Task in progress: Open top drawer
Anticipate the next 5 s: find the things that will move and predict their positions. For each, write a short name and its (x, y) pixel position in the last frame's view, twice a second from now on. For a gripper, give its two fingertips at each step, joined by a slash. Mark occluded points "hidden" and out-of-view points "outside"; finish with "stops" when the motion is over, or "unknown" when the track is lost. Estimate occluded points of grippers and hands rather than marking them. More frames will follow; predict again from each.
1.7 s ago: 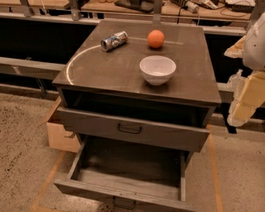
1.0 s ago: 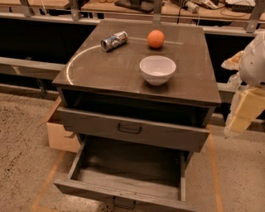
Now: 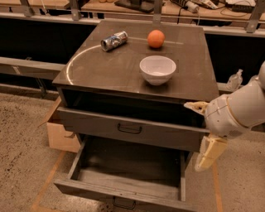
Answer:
gray wooden drawer: (133, 122) (133, 122) (133, 122) (133, 122) (133, 122) (133, 122) (133, 122) (133, 123) (132, 125) stops
robot gripper with yellow fingers: (184, 105)/(197, 169) (176, 114)/(188, 174) (169, 115)/(178, 171) (168, 112)/(174, 164) (167, 113)/(171, 157) (167, 116)/(168, 151) (166, 119)/(166, 144) (168, 123)/(168, 134) (169, 122)/(174, 148) (168, 121)/(177, 158) (169, 128)/(173, 145)

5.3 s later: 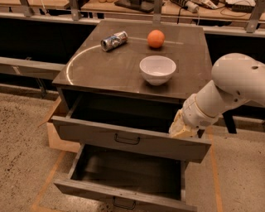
gray wooden drawer: (131, 127) (131, 127) (131, 127) (131, 127) (131, 127) (131, 127) (131, 127) (131, 128) (130, 132) (129, 138) (128, 144)
robot gripper with yellow fingers: (169, 132)/(171, 136) (173, 124)/(174, 127) (177, 122)/(178, 125) (173, 125)/(173, 128) (168, 127)/(169, 130) (164, 128)/(164, 131) (162, 125)/(162, 128) (160, 129)/(161, 132) (161, 137)/(162, 141) (163, 148)/(165, 152) (164, 160)/(167, 164)

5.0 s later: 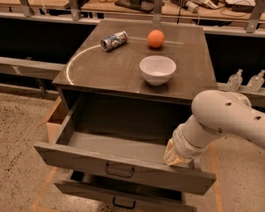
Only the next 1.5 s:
gray wooden drawer: (128, 144) (127, 147) (126, 151) (125, 153)
robot gripper with yellow fingers: (164, 160)/(167, 164) (165, 162)/(168, 166) (166, 165)/(169, 169) (166, 166)/(169, 171)

